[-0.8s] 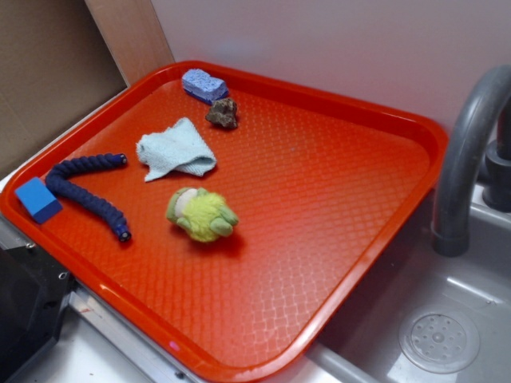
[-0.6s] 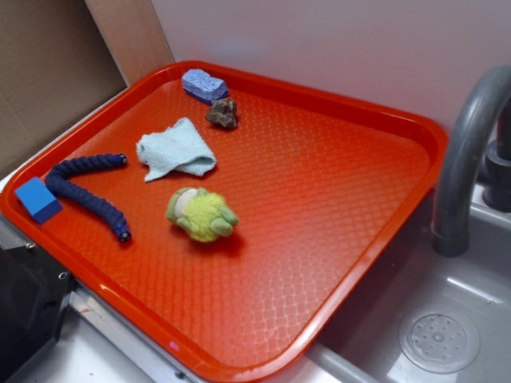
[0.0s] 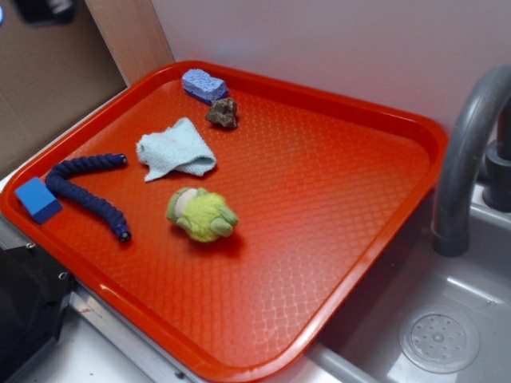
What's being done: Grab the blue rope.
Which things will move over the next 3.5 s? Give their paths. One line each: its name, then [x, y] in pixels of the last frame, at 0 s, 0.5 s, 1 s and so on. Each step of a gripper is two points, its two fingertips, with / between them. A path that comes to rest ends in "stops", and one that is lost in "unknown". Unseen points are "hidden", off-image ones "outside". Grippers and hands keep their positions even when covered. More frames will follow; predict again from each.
dark blue rope: [88, 189] [88, 189] [88, 189] [88, 189] [88, 189] [99, 172] [129, 119] [158, 65]
light blue cloth: [176, 151] [176, 151] [176, 151] [176, 151] [176, 151] [179, 151] [190, 144] [201, 138]
robot's right gripper: outside/[54, 24] [20, 90]/[86, 72] [31, 158]/[95, 141] [67, 196]/[128, 183] [92, 220]/[147, 209] [112, 222]/[145, 219] [114, 136]/[136, 138] [136, 6]/[159, 8]

